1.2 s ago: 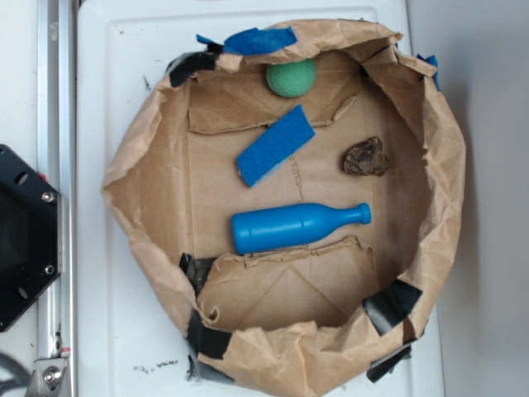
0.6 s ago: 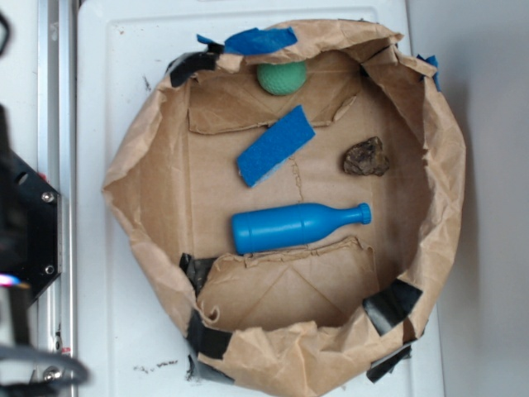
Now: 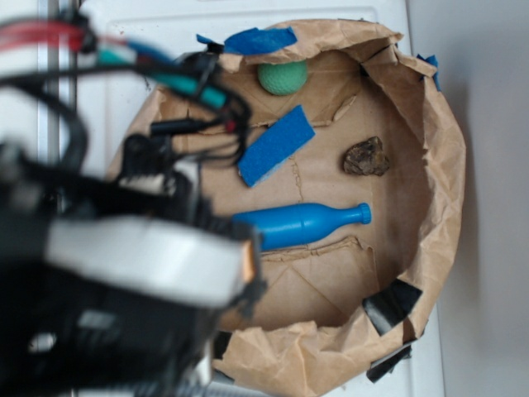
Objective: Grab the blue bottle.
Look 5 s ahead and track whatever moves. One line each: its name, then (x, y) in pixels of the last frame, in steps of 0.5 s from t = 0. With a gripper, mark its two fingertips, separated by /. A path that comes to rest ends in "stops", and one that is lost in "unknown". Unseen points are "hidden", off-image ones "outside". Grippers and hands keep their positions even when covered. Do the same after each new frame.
black robot gripper: (192, 211)/(192, 327) (207, 187)/(207, 307) (270, 176)/(271, 280) (306, 170)/(307, 265) (304, 176)/(306, 258) (299, 183)/(302, 252) (290, 191)/(293, 258) (295, 197)/(299, 258) (304, 200)/(308, 252) (303, 200)/(305, 248) (300, 199)/(299, 246)

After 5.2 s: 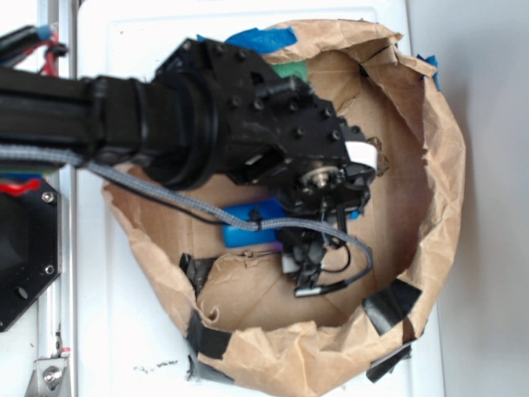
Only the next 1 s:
blue plastic bottle: (288, 219) (276, 202) (269, 192)
black robot gripper: (299, 198)/(296, 245) (293, 180)/(292, 234) (289, 170)/(290, 227)

